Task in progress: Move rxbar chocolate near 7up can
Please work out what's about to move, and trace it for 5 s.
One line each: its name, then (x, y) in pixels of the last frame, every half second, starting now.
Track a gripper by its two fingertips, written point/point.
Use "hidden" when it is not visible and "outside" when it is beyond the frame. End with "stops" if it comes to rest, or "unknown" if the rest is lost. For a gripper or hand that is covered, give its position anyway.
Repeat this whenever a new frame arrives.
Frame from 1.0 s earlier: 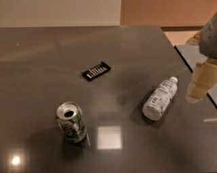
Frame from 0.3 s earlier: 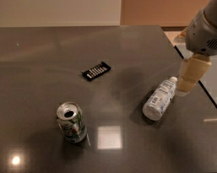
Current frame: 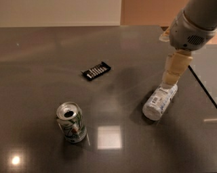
black RXBAR chocolate bar: (97, 71) (97, 71) (97, 71) (97, 71) (97, 71) (97, 71) (97, 71) (97, 71) (97, 71) (98, 73) (101, 74)
robot gripper with beige fingers: (162, 40)/(166, 87) (142, 36)/(150, 78) (126, 35)/(137, 72) (114, 37)/(127, 70) (105, 41)/(119, 71) (97, 48)/(114, 77) (94, 54)/(110, 79) (92, 59)/(108, 81) (93, 67)/(104, 80) (96, 69)/(104, 77) (100, 69)/(106, 75)

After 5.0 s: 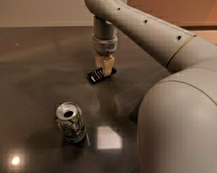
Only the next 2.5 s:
black RXBAR chocolate bar: (101, 74) (108, 75) (111, 81) (109, 92) (106, 102) (105, 109)
robot gripper with beige fingers: (100, 69)/(106, 75) (107, 70)/(114, 78) (110, 75)/(117, 84) (107, 85)/(116, 95) (104, 95)/(114, 105) (103, 101)/(113, 112)

